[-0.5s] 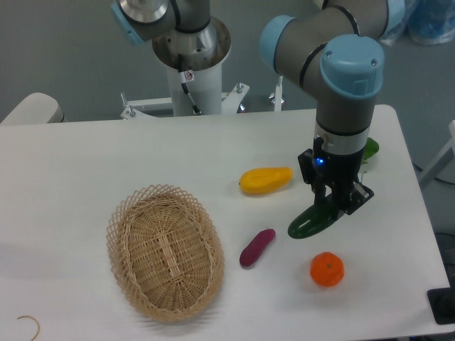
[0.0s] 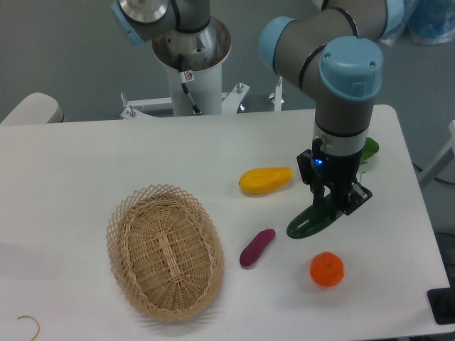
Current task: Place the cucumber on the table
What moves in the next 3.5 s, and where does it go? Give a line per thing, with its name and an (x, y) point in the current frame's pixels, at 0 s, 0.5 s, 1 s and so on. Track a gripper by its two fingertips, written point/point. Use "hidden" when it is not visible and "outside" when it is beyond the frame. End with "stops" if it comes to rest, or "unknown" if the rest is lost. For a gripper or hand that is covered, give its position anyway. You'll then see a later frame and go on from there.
dark green cucumber: (323, 214) (322, 221) (322, 229) (331, 232) (331, 223) (326, 215) (323, 217) (324, 219)
gripper: (332, 214)/(321, 206) (327, 214)/(316, 206) (313, 232)/(302, 224) (341, 236)/(331, 228) (338, 222)/(331, 213) (333, 221)/(322, 207) (346, 226)/(319, 200) (347, 242)/(316, 215)

